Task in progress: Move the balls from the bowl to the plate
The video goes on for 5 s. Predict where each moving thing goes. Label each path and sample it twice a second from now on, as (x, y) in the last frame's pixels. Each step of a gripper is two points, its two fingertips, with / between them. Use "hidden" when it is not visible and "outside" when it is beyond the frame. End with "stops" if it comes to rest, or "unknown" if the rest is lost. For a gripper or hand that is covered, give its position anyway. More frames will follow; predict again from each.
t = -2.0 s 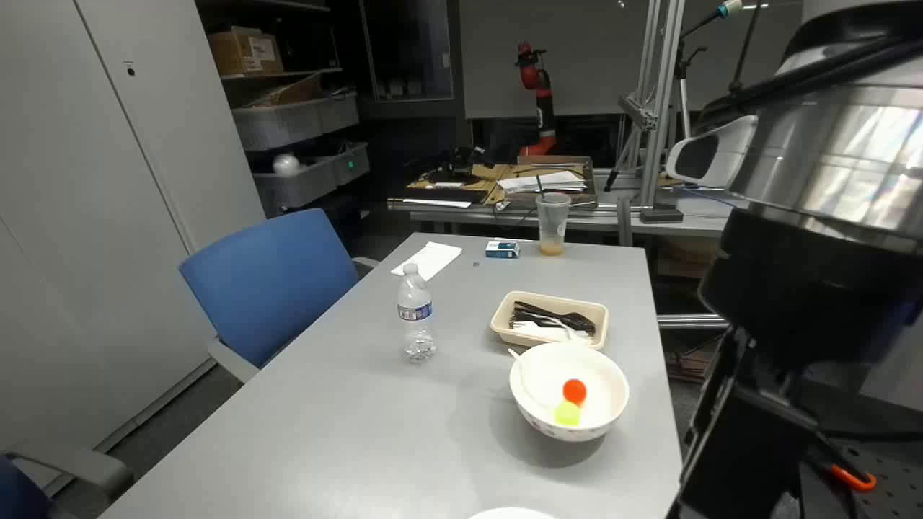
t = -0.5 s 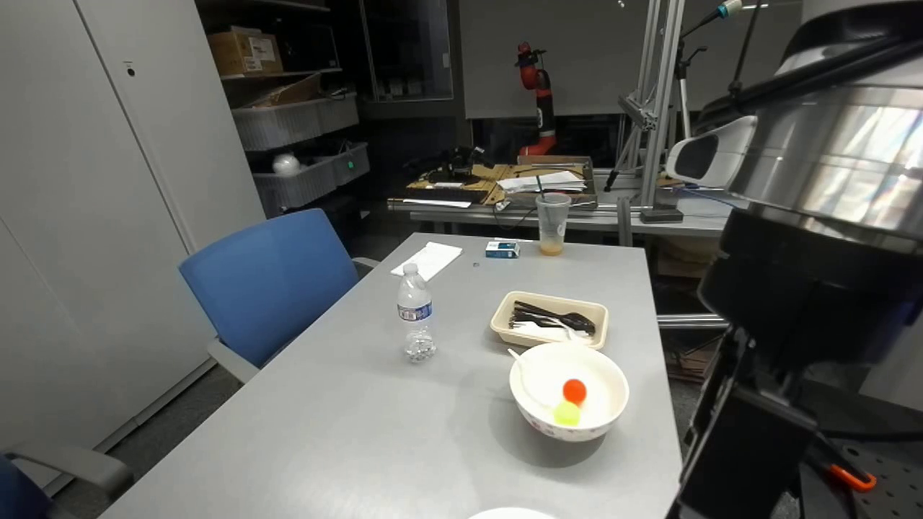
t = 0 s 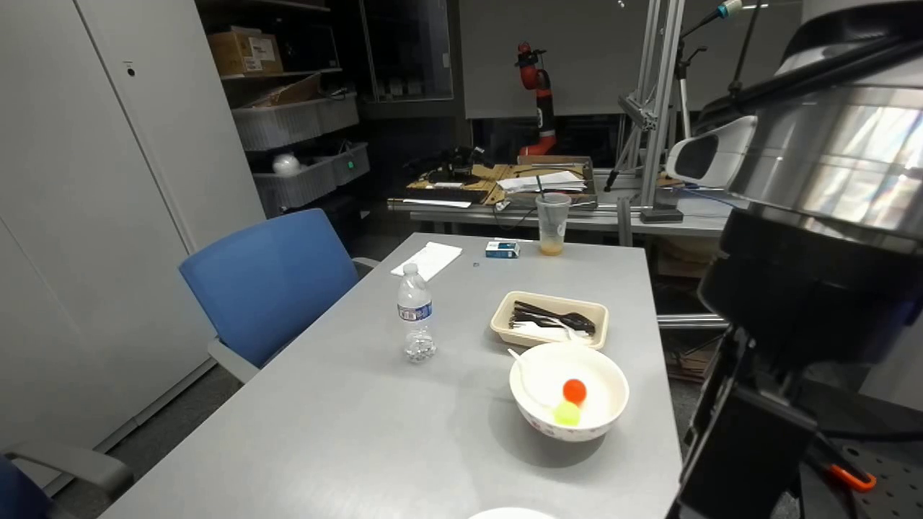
gripper: (698, 447)/outside (702, 431)/(681, 514) (681, 337)/(653, 389) (663, 318)/(633, 362) (662, 320)/(632, 364) (631, 303)/(604, 339) (619, 325)/(593, 359) (621, 332)/(598, 368) (615, 355)/(599, 394) (597, 358)/(584, 394) (597, 364)/(585, 401)

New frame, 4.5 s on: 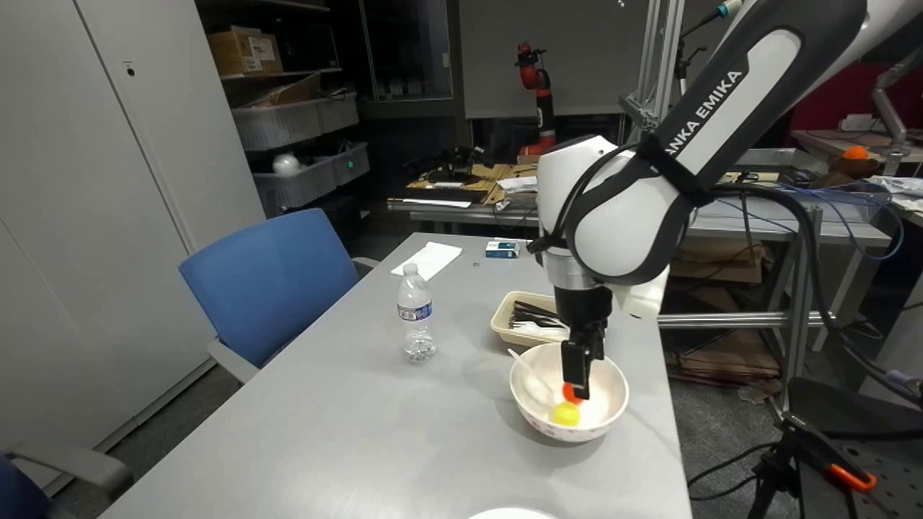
red ball: (574, 391) (574, 391) (574, 391) (574, 391) (574, 391) (574, 391) (575, 392) (577, 395) (568, 384) (534, 380) (521, 416)
gripper: (597, 358)/(584, 395) (596, 364)/(585, 401) (596, 363)/(584, 400) (579, 362)/(582, 402) (563, 370)/(579, 408) (561, 377)/(588, 409) (564, 385)/(589, 409) (569, 394)/(583, 407) (557, 378)/(572, 390) (520, 370)/(537, 385) (507, 407)/(523, 425)

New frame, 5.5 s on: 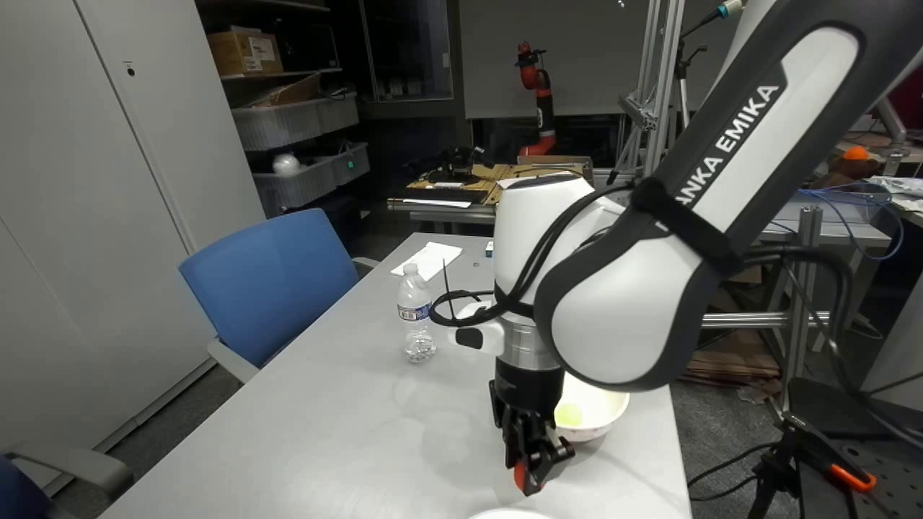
gripper: (515, 466)/(531, 489) outside outside (503, 451)/(551, 507) (514, 371)/(550, 418) (538, 338)/(565, 382) (557, 333)/(569, 379) (562, 344)/(559, 390) (574, 368)/(565, 414) (581, 379)/(572, 423) (581, 394)/(576, 415)

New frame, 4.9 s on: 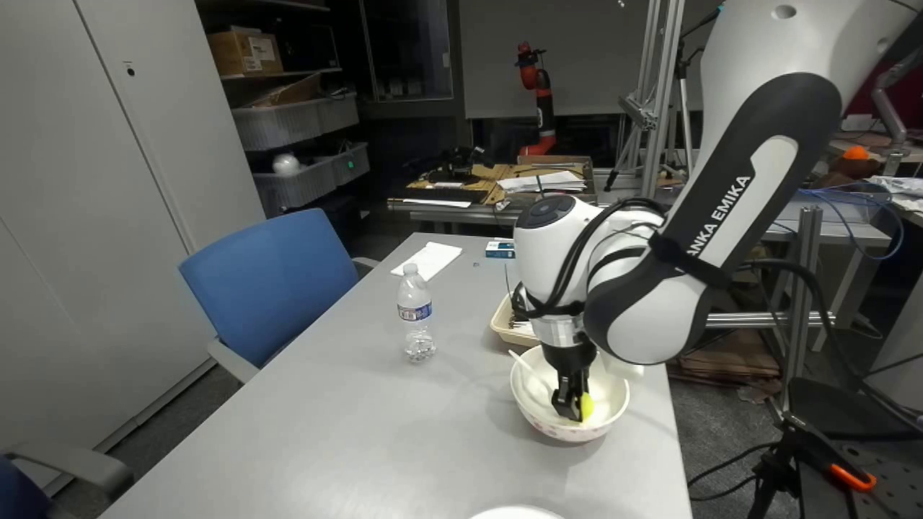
yellow ball: (580, 407) (564, 398) (555, 392) hidden (516, 495) hidden hidden hidden hidden hidden hidden
gripper: (582, 392)/(576, 418) (577, 390)/(571, 410) (534, 375)/(532, 398) (495, 396)/(494, 423) (515, 506)/outside outside outside (544, 513)/outside (537, 454)/outside (517, 397)/(539, 470) (523, 374)/(548, 447)

